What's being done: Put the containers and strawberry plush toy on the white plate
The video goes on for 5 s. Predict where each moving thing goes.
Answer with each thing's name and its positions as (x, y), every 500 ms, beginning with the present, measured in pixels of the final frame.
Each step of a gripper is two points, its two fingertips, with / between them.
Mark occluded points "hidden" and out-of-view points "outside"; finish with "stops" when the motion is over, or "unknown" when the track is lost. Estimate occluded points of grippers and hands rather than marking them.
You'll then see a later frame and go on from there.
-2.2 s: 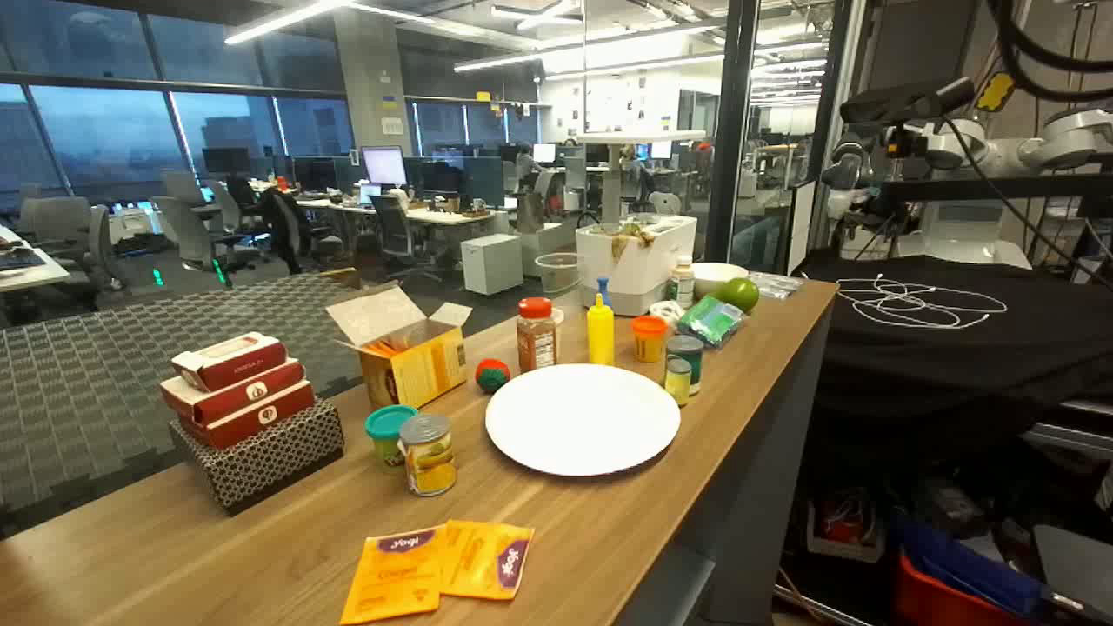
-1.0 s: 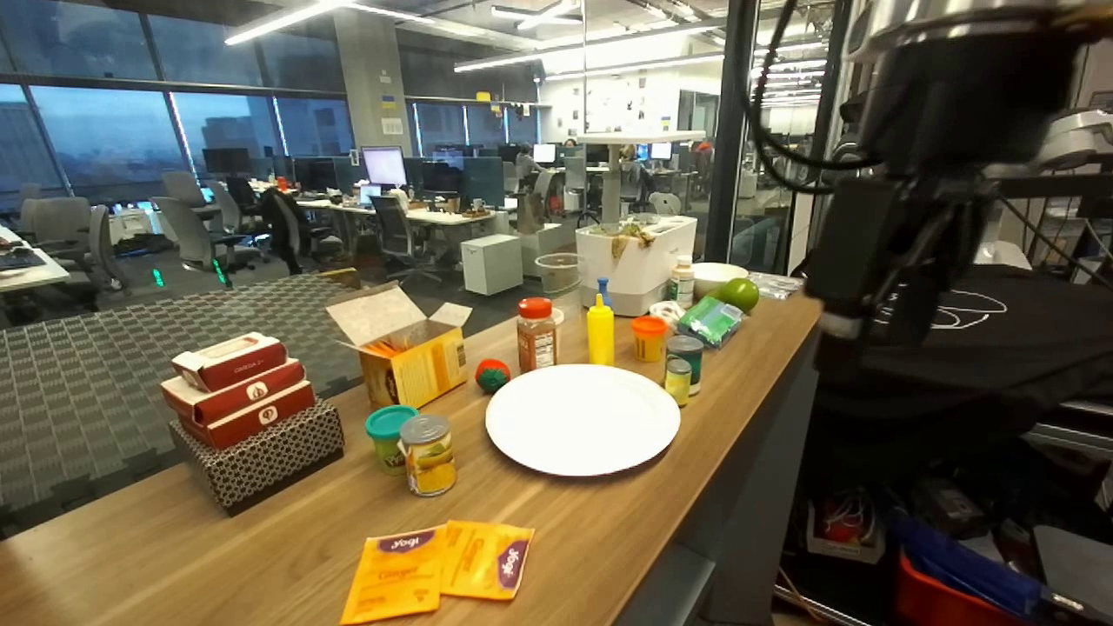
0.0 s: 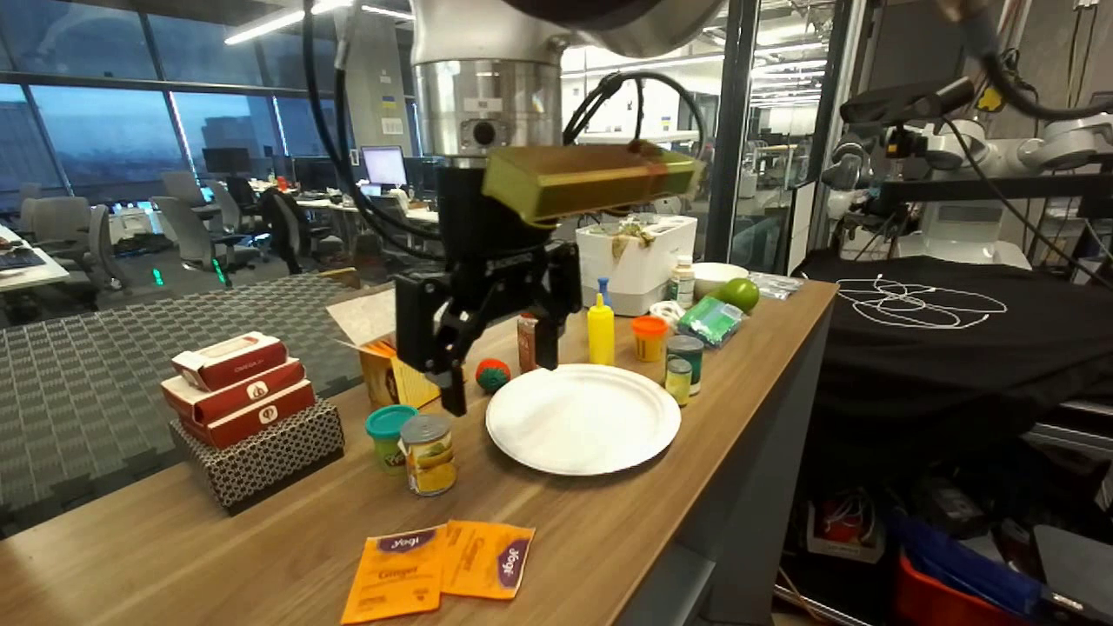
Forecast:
small tin can with yellow label: (428, 456) (428, 456) (428, 456) (428, 456) (427, 456) (425, 452) (429, 420) (455, 352) (489, 364) (522, 377) (526, 387)
gripper: (545, 367)/(460, 408) (472, 393)/(382, 439) (465, 406)/(383, 451) (464, 409)/(385, 451) (458, 435)/(403, 467) (451, 441)/(418, 461) (445, 415)/(412, 433) (482, 327)/(454, 341) (534, 332)/(508, 345) (550, 364)/(524, 378) (544, 380)/(517, 392)

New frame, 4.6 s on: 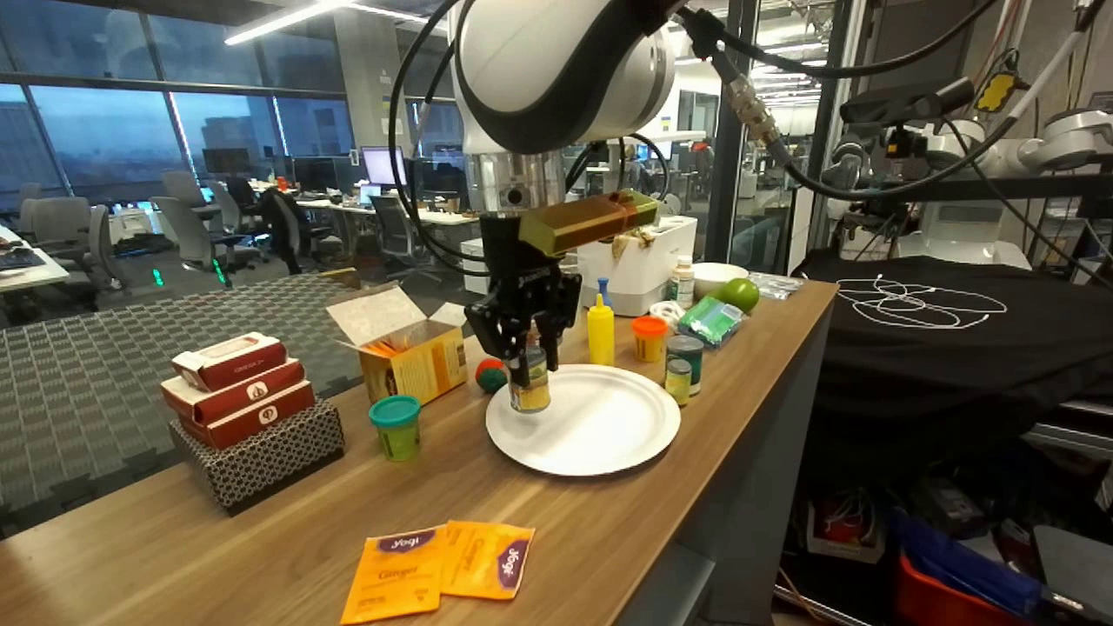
small tin can with yellow label: (529, 379) (526, 389) (528, 399) stops
gripper: (549, 369)/(523, 383) (545, 381)/(518, 393) (549, 387)/(522, 399) (563, 381)/(513, 404) (547, 349)/(488, 378) (476, 332)/(406, 367) (460, 401)/(399, 452) (446, 404)/(388, 452) (433, 387)/(376, 431) (429, 388)/(372, 431) (421, 411)/(390, 435)

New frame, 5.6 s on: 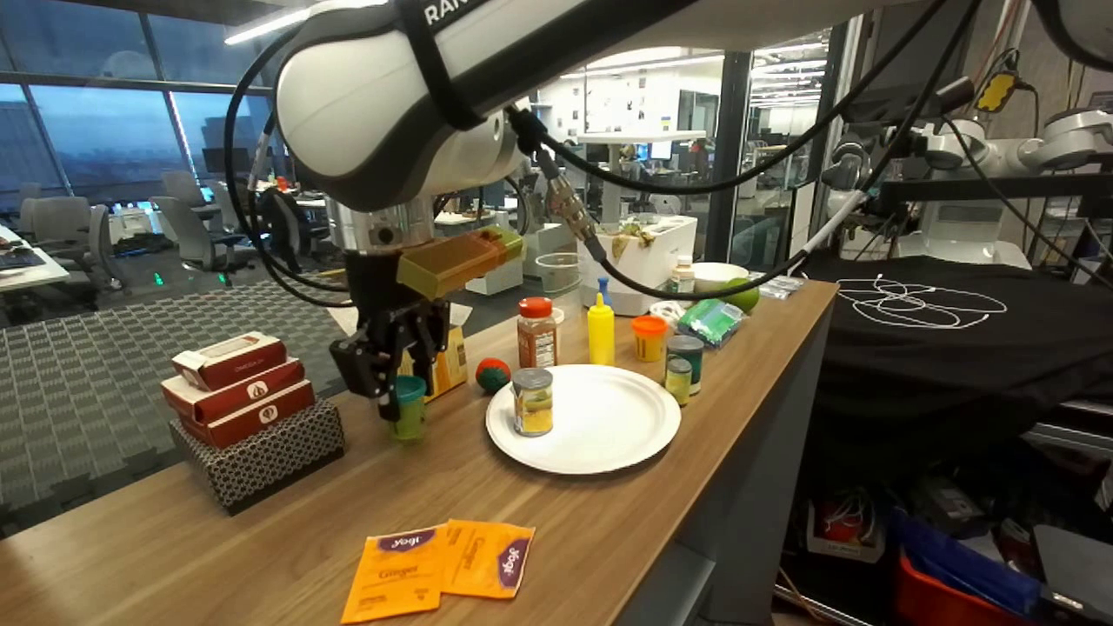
green tub with teal lid: (405, 409) (438, 325) (504, 283) (552, 307) (561, 328) (570, 348) (574, 364) (574, 373) (574, 386) stops
gripper: (424, 394)/(393, 417) (456, 312)/(426, 330) (524, 270)/(495, 284) (572, 301)/(543, 315) (586, 333)/(557, 347) (594, 348)/(565, 360) (593, 358)/(562, 369) (592, 366)/(561, 378) (604, 364)/(555, 383) (602, 342)/(547, 359) (591, 288)/(533, 299)

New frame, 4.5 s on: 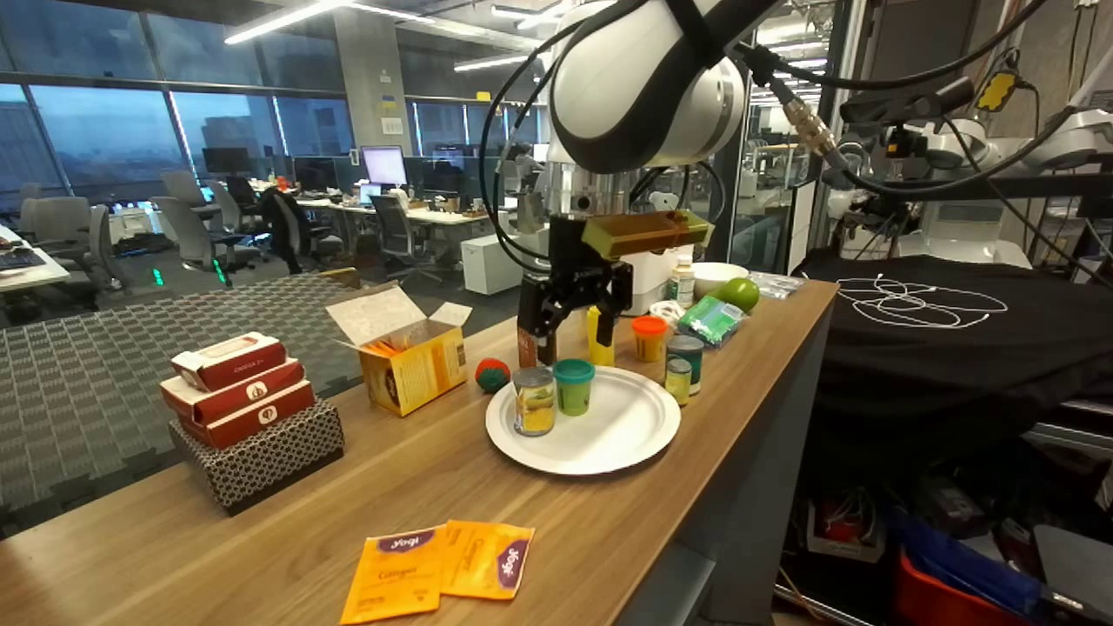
spice jar with red lid: (537, 339) (537, 339) (537, 339) (537, 339) (537, 339) (537, 339) (537, 339) (536, 340) (536, 332) (537, 315) (537, 299)
gripper: (602, 345)/(548, 363) (591, 290)/(534, 302) (589, 283)/(528, 293) (591, 281)/(528, 293) (589, 290)/(528, 302) (575, 305)/(518, 317) (550, 303)/(511, 312) (542, 305)/(515, 311) (540, 291)/(512, 297) (542, 257)/(514, 261) (545, 256)/(516, 262)

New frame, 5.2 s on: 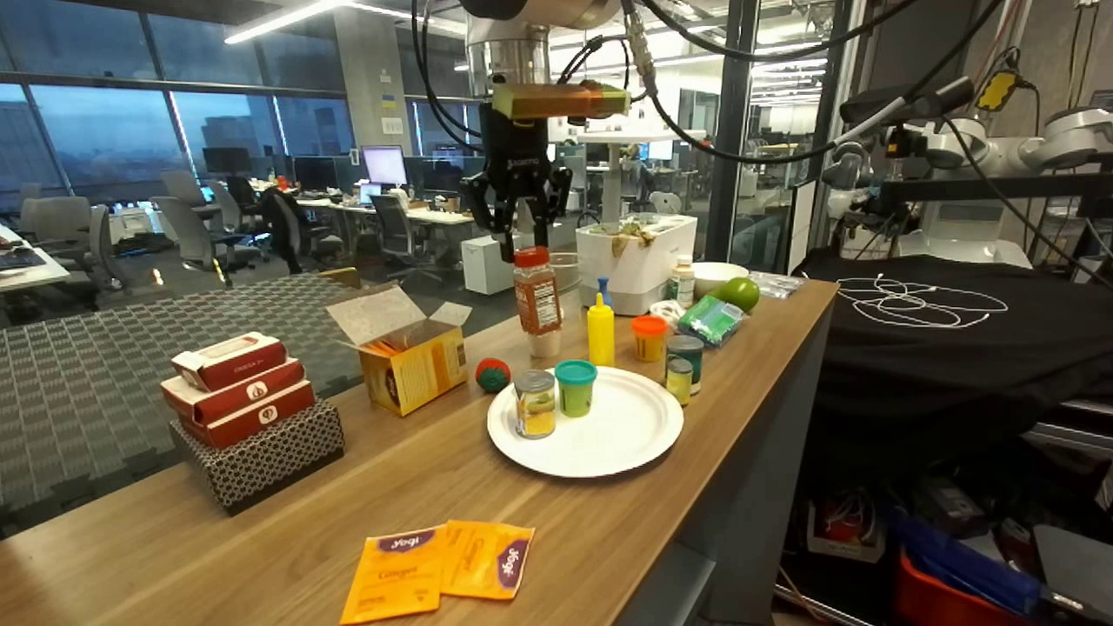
spice jar with red lid: (537, 292) (547, 284) (567, 290) (605, 301) (627, 331) (623, 348) (623, 364) stops
gripper: (542, 254)/(512, 261) (554, 245)/(522, 251) (574, 250)/(542, 256) (618, 257)/(585, 263) (633, 290)/(600, 296) (634, 305)/(603, 312) (634, 325)/(605, 332) (629, 328)/(599, 336) (635, 309)/(580, 323) (609, 270)/(551, 281) (565, 295)/(507, 310)

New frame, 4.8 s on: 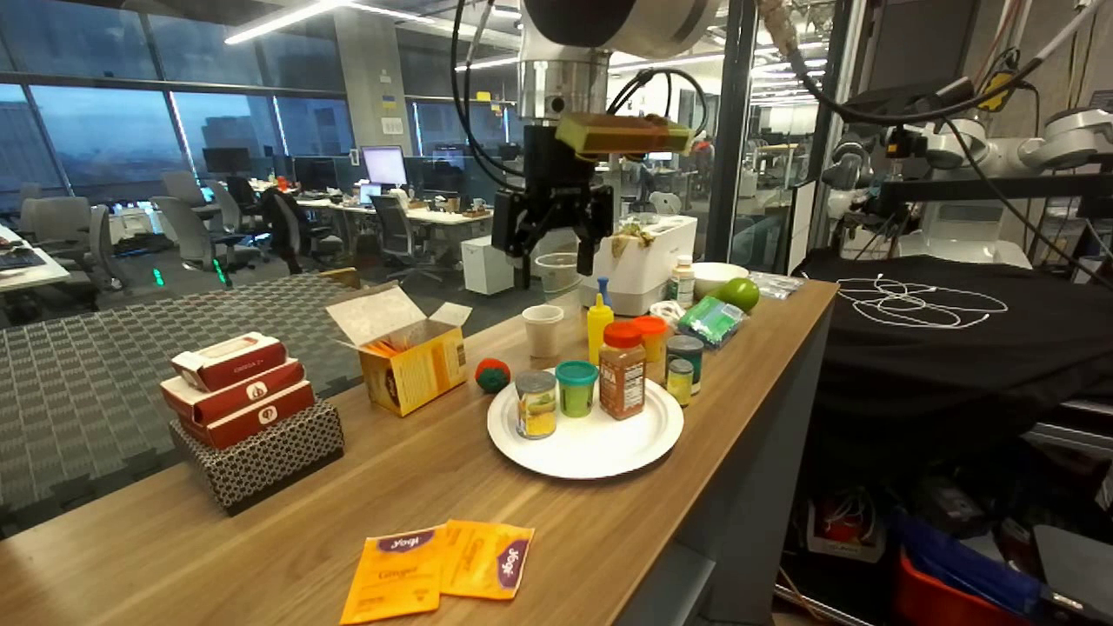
red and green strawberry plush toy: (492, 376) (492, 376) (492, 376) (492, 376) (492, 376) (494, 374) (491, 365) (489, 327) (495, 298) (506, 282) (528, 309)
gripper: (583, 275)/(525, 288) (544, 323)/(488, 341) (525, 341)/(470, 359) (522, 351)/(467, 371) (518, 362)/(462, 381) (507, 369)/(477, 380) (506, 363)/(476, 373) (504, 327)/(473, 335) (500, 284)/(467, 290) (524, 279)/(490, 287) (564, 321)/(532, 332)

